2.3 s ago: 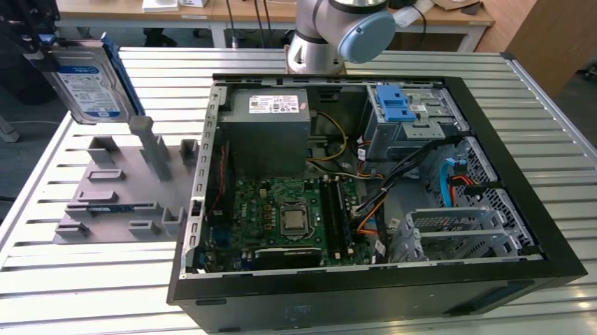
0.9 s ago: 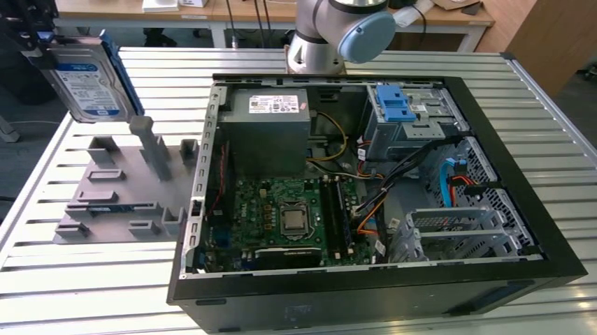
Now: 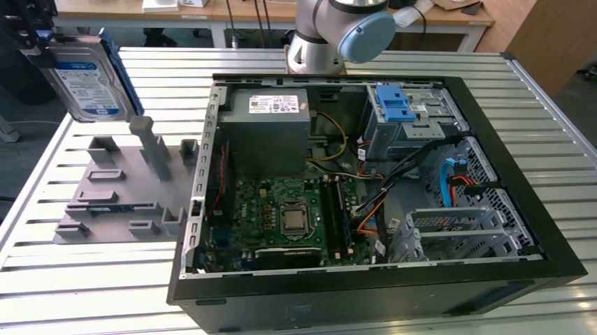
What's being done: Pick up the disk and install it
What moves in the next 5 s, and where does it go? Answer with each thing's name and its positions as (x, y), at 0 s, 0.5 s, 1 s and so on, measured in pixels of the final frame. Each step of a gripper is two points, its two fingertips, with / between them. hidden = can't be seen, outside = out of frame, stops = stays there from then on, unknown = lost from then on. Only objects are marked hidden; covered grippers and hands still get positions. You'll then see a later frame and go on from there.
hard disk in blue caddy: (90, 78) (90, 77) (89, 76) (88, 75) (88, 73) (87, 72) (85, 70) (83, 66) (81, 62) (78, 58) (74, 53)
black robot gripper: (45, 65)/(50, 59) (44, 64)/(50, 57) (43, 62)/(49, 56) (43, 61)/(48, 55) (42, 60)/(47, 54) (41, 58)/(46, 52) (38, 55)/(44, 49) (35, 52)/(41, 45) (32, 47)/(38, 41) (28, 42)/(34, 35) (24, 36)/(30, 29)

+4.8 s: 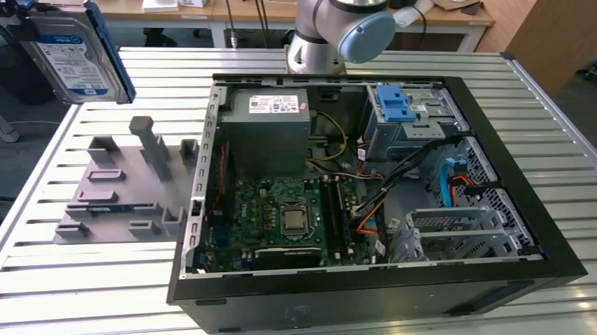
hard disk in blue caddy: (76, 55) (73, 50) (70, 45) (67, 39) (64, 34) (60, 28) (57, 23) (54, 17) (51, 12) stops
black robot gripper: (25, 38)/(32, 32) (21, 32)/(28, 25) (17, 26)/(23, 19) (13, 20)/(19, 13) (9, 13)/(15, 7) (5, 7)/(12, 2) outside outside outside outside outside

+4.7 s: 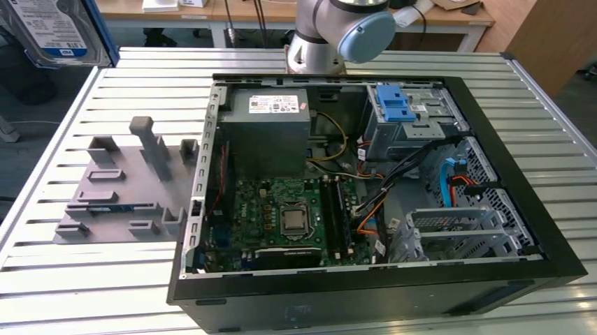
hard disk in blue caddy: (49, 8) (51, 8) (55, 8) (60, 8) (61, 11) (62, 14) (62, 16) (63, 17) (67, 19) (71, 21) (76, 22)

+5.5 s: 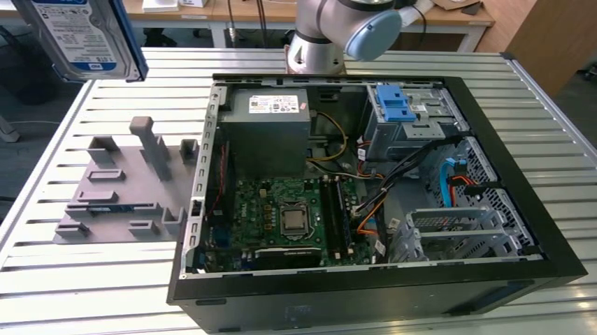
hard disk in blue caddy: (80, 24) (84, 25) (88, 26) (92, 27) (95, 28) (99, 28) (104, 29) (107, 29) (111, 29) (114, 29) (117, 29)
black robot gripper: outside outside outside outside (40, 2)/(47, 0) (43, 2)/(49, 0) (48, 2)/(54, 0) (52, 2)/(58, 0) (56, 2)/(62, 0) (60, 2)/(66, 0) (63, 2)/(70, 0)

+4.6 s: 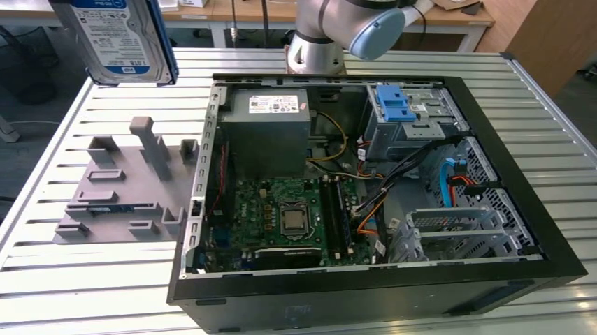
hard disk in blue caddy: (115, 29) (118, 29) (122, 29) (124, 29) (127, 29) (130, 29) (134, 29) (137, 29) (139, 31) (141, 34) (143, 37)
black robot gripper: (61, 2)/(67, 0) (64, 2)/(71, 0) (67, 2)/(74, 0) (71, 2)/(77, 0) (75, 2)/(81, 0) (79, 2)/(84, 0) (82, 2)/(88, 0) (86, 2)/(91, 0) (88, 4)/(93, 1) (90, 7)/(96, 2) (92, 9)/(98, 3)

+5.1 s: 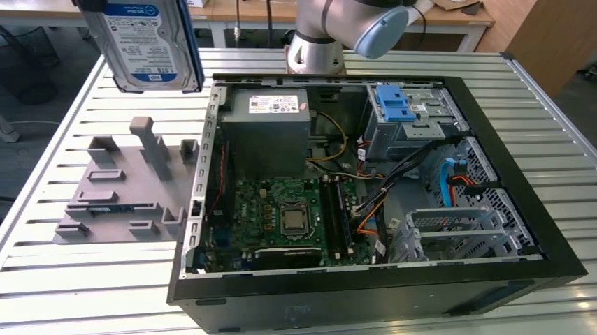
hard disk in blue caddy: (144, 37) (150, 41) (160, 43) (173, 44) (186, 46) (196, 48) (207, 49) (215, 50) (215, 50) (218, 51) (225, 53)
black robot gripper: (92, 9)/(98, 4) (100, 12)/(106, 6) (112, 14)/(118, 8) (126, 16)/(132, 10) (141, 18)/(146, 11) (153, 20)/(158, 13) (165, 21)/(170, 15) (174, 22)/(178, 16) (174, 22)/(178, 16) (177, 23)/(180, 17) (184, 25)/(188, 18)

